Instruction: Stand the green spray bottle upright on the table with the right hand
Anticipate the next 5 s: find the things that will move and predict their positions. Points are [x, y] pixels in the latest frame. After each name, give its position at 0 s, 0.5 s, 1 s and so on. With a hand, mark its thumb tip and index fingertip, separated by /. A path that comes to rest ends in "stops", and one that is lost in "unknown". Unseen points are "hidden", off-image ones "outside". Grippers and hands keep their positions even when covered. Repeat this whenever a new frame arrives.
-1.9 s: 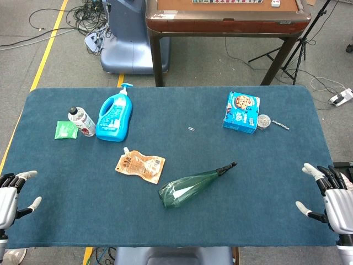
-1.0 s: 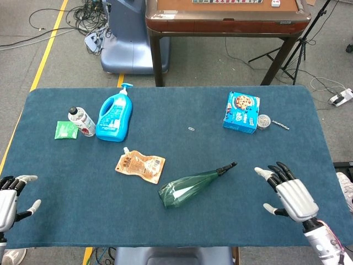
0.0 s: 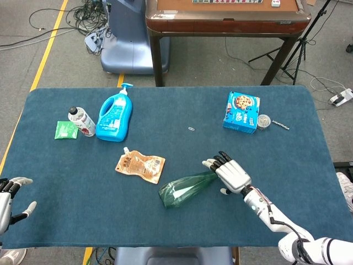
green spray bottle: [192, 186] [192, 185] [191, 182] [185, 174] [182, 170] [182, 169] [185, 169] [201, 163] [214, 156] stops
left robot hand: [35, 203]/[32, 181] [32, 203]/[28, 182] [28, 204]/[23, 183] [26, 205]/[21, 184] [26, 205]/[22, 185] [26, 206]/[22, 186] [24, 207]/[20, 187] [25, 207]/[21, 187] [28, 205]/[24, 186] [28, 206]/[25, 186] [30, 207]/[27, 187]
right robot hand: [221, 190]/[203, 162] [226, 182]/[209, 155] [226, 163]/[214, 134] [206, 159]/[194, 129] [186, 174]/[167, 146] [168, 194]/[143, 169] [165, 200]/[140, 177] [185, 200]/[160, 179] [207, 191]/[186, 169] [225, 169]/[210, 141] [238, 156]/[227, 132]

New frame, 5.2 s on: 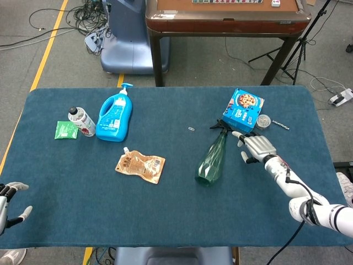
green spray bottle: [213, 156] [213, 156] [197, 161] [194, 164] [195, 164] [197, 162] [206, 151] [210, 146] [210, 149] [210, 149] [210, 155]
right robot hand: [242, 153]/[233, 133] [228, 150]/[220, 131] [204, 151]/[192, 132] [185, 163]/[169, 141] [190, 188]/[167, 170] [207, 191]/[184, 176] [226, 172]/[204, 155] [229, 161]/[210, 138] [215, 159]/[198, 130] [202, 151]/[189, 128] [197, 153]/[186, 134]

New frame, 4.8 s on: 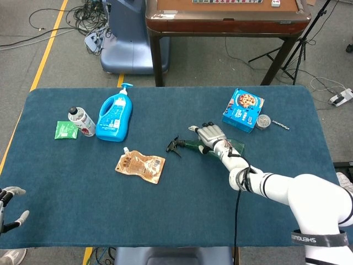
green spray bottle: [211, 149] [210, 163] [208, 162] [208, 164] [208, 164] [208, 164] [212, 163] [207, 159] [203, 156] [199, 149] [196, 145]
left robot hand: [28, 211]/[25, 192] [28, 211]/[24, 192] [26, 213]/[23, 193] [24, 214]/[20, 194] [21, 215]/[17, 195] [18, 216]/[14, 197] [18, 216]/[14, 197] [18, 216]/[14, 197] [19, 215]/[14, 197] [21, 214]/[17, 196] [22, 215]/[18, 197]
right robot hand: [200, 147]/[189, 128] [192, 162]/[181, 143] [194, 172]/[175, 143] [195, 175]/[176, 149] [192, 176]/[176, 155] [191, 175]/[177, 158] [191, 175]/[181, 159] [191, 171]/[178, 157] [189, 165]/[181, 148] [190, 154]/[188, 136] [193, 145]/[194, 127]

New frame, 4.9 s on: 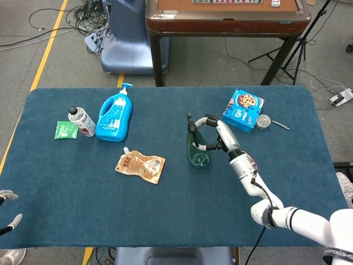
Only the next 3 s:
green spray bottle: [197, 145] [192, 148] [193, 150] [202, 153] [199, 150] stops
left robot hand: [21, 215]/[18, 197] [22, 215]/[18, 197] [24, 214]/[20, 195] [26, 213]/[24, 195] [28, 212]/[25, 194] [29, 210]/[27, 192] [33, 206]/[31, 187]
right robot hand: [194, 144]/[195, 126] [190, 150]/[190, 131] [190, 156]/[186, 129] [197, 157]/[195, 120] [205, 160]/[201, 124] [225, 159]/[220, 124] [264, 171]/[266, 135]

